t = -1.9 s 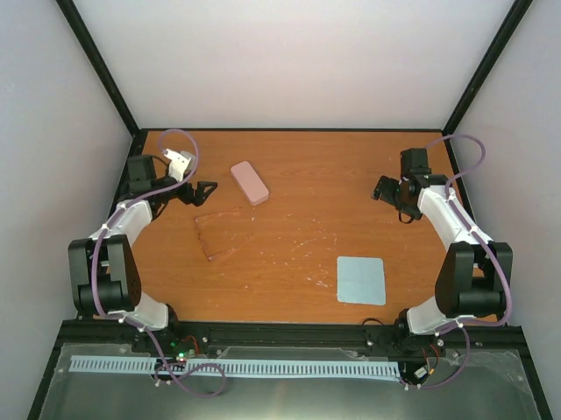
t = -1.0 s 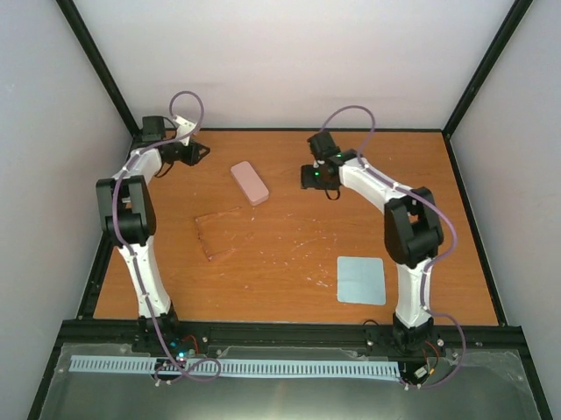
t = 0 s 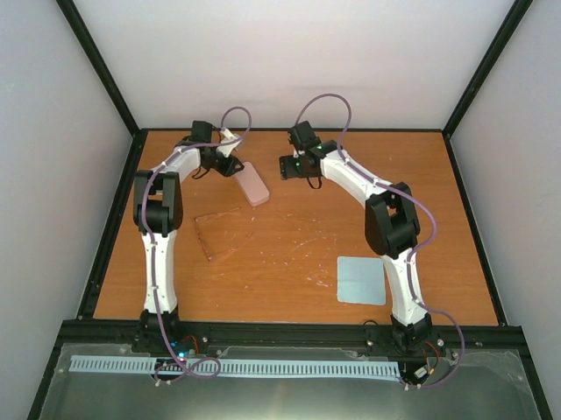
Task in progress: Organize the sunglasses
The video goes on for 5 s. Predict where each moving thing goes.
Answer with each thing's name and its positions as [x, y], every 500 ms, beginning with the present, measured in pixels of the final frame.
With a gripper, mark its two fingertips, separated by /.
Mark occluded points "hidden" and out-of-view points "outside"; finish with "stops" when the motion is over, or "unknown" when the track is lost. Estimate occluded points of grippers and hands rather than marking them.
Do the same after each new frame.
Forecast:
pink glasses case: [251, 184] [262, 190] [262, 190] [262, 190] [261, 191] [263, 188] [270, 177] [264, 179] [267, 180] [279, 191] [282, 193]
robot's left gripper: [239, 166]/[244, 169] [244, 169]/[259, 180] [202, 147]/[224, 154] [202, 155]/[224, 161] [201, 158]/[224, 163] [227, 162]/[231, 164] [246, 175]/[248, 177] [255, 176]/[257, 178] [254, 180]/[256, 182] stops
robot's right gripper: [283, 172]/[305, 170] [269, 182]/[293, 176] [257, 191]/[281, 182] [251, 198]/[274, 187] [256, 201]/[273, 193] [258, 199]/[275, 191] [269, 180]/[284, 181] [263, 180]/[277, 183] [265, 171]/[268, 172] [266, 168]/[271, 169] [271, 189]/[288, 186]

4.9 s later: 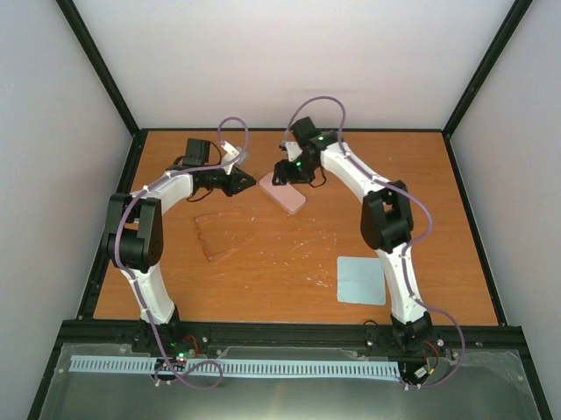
pink glasses case: [282, 193] [282, 193] [282, 193] [297, 193] [304, 192] [307, 192] [306, 192] [314, 198] stops
robot's left gripper: [254, 181]/[256, 183] [250, 180]/[252, 182] [254, 162]/[256, 164] [269, 182]/[272, 184] [277, 204]/[279, 206] [276, 176]/[279, 178] [290, 187]/[292, 189] [302, 203]/[305, 205] [286, 197]/[293, 204] [256, 180]/[270, 188] [256, 181]/[270, 189]
robot's right gripper: [273, 184]/[289, 182] [270, 196]/[282, 191] [284, 216]/[285, 216] [302, 212]/[303, 212] [324, 202]/[329, 202] [318, 199]/[321, 199] [323, 199]/[327, 199] [316, 195]/[337, 200] [307, 188]/[329, 188] [305, 200]/[332, 191] [305, 208]/[331, 197]

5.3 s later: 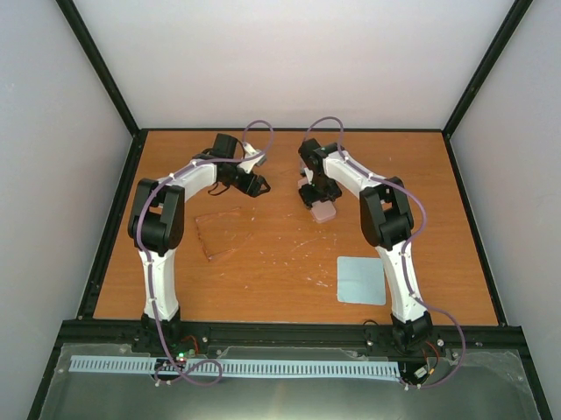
pink glasses case: [317, 200] [310, 195] [302, 189] [302, 187] [301, 188] [300, 189] [299, 197] [299, 210] [299, 212] [305, 210] [307, 209]
robot's left gripper: [257, 181]/[270, 190] [270, 181]/[278, 187] [286, 173]/[292, 180] [284, 174]/[291, 180] [283, 177]/[289, 183] [284, 186]/[291, 193] [257, 176]/[274, 191] stops
robot's right gripper: [309, 209]/[328, 201] [305, 198]/[322, 194] [293, 195]/[308, 196] [294, 191]/[309, 193] [296, 190]/[309, 192] [292, 188]/[304, 191] [297, 198]/[309, 201] [297, 209]/[309, 213] [298, 210]/[309, 215] [298, 210]/[313, 215] [311, 196]/[329, 198]

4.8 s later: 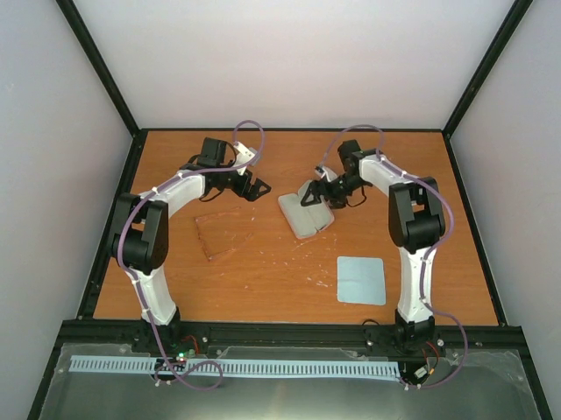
robot's left gripper: [253, 176]/[270, 190] [266, 170]/[272, 175] [286, 183]/[292, 188] [289, 195]/[295, 200] [285, 201]/[290, 205] [280, 204]/[293, 215] [277, 185]/[294, 201] [296, 175]/[303, 183] [313, 193]/[319, 202] [311, 198]/[316, 207] [307, 201]/[313, 210]
robot's right gripper: [303, 204]/[319, 208] [334, 194]/[335, 194] [328, 243]/[329, 243] [326, 237]/[327, 237] [329, 227]/[331, 227] [329, 208]/[331, 208] [335, 205]/[344, 204] [369, 229]/[380, 229] [372, 256]/[377, 257] [355, 269]/[356, 269] [343, 270]/[344, 270]

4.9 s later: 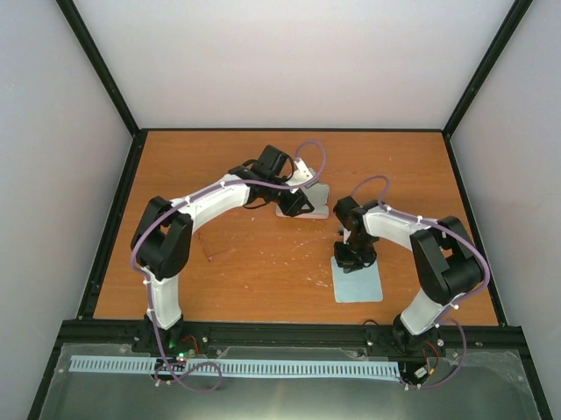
light blue cleaning cloth: [357, 278] [341, 264] [335, 257] stops
robot's left gripper: [307, 201]/[313, 210] [305, 201]/[311, 211] [303, 204]/[309, 213] [304, 211]/[308, 218] [304, 211]/[308, 219] [304, 211]/[308, 219] [304, 213]/[309, 220] [312, 236]/[315, 243] [311, 235]/[315, 242] [318, 244]/[318, 244] [316, 239]/[316, 239]
robot's right gripper: [345, 270]/[346, 270] [330, 257]/[331, 257] [319, 237]/[326, 237] [357, 240]/[365, 241] [351, 238]/[360, 238] [349, 238]/[356, 238] [350, 239]/[351, 239] [350, 239]/[351, 239] [350, 239]/[351, 239] [350, 238]/[351, 238] [349, 234]/[350, 234]

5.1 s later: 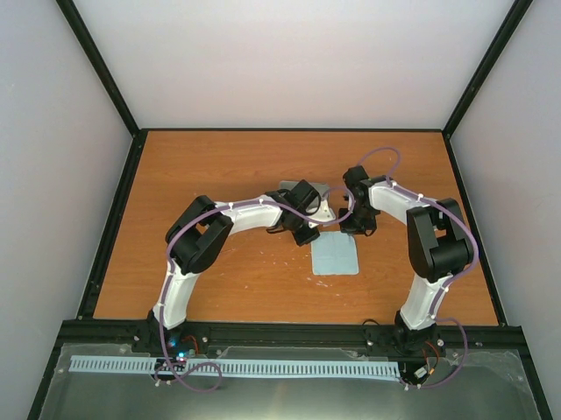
robot's left gripper: [315, 238]/[315, 238] [318, 235]/[318, 235] [319, 233]/[319, 233] [321, 248]/[321, 248] [317, 253]/[317, 253] [318, 255]/[319, 259] [319, 262]/[320, 265] [320, 267]/[321, 270] [318, 259]/[319, 262] [308, 241]/[310, 245] [308, 241]/[310, 245]
robot's right gripper: [349, 233]/[350, 233] [348, 230]/[348, 230] [349, 235]/[350, 235] [351, 242]/[352, 242] [354, 251]/[354, 251] [352, 257]/[355, 257] [348, 259]/[354, 259] [349, 260]/[356, 261] [350, 251]/[365, 253] [350, 254]/[362, 255] [351, 254]/[354, 254]

